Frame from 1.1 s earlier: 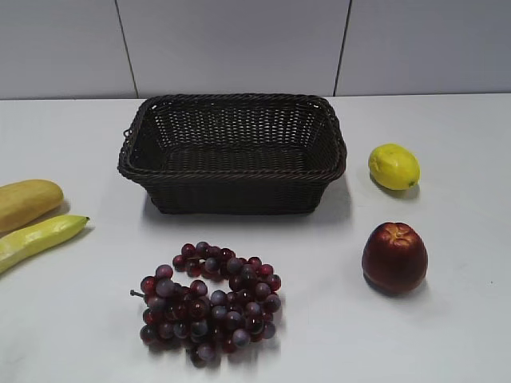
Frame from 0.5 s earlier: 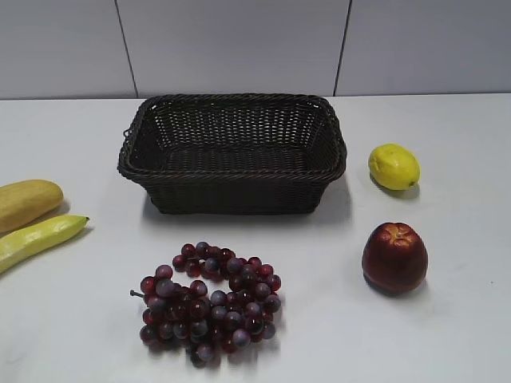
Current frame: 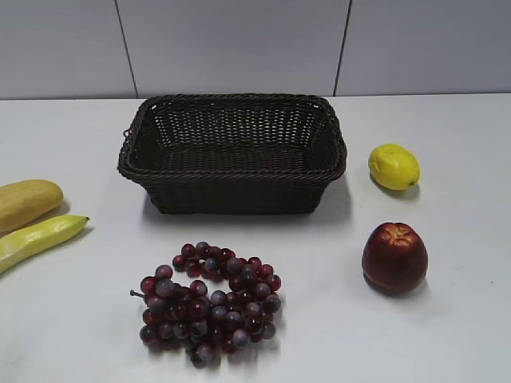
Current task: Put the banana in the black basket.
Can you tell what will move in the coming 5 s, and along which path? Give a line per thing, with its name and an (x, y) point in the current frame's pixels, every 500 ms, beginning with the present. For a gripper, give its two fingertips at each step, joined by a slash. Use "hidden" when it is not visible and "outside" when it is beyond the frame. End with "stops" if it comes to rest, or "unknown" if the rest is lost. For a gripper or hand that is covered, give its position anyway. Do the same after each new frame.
yellow banana: (22, 244) (22, 244) (22, 244) (22, 244) (21, 247) (28, 171) (132, 86) (195, 97) (233, 135) (257, 160) (257, 160)
robot's left gripper: outside outside outside/(0, 234) (18, 213)/(46, 242) (31, 227)/(53, 254) (42, 183)/(55, 203) (158, 42)/(162, 71) (274, 71)/(273, 99) (269, 44)/(272, 92) (111, 34)/(131, 67) (1, 4)/(40, 16)

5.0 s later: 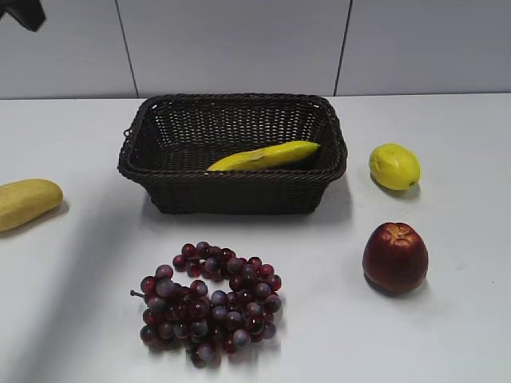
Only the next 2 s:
robot's left gripper: (17, 10)/(54, 22) outside outside outside outside

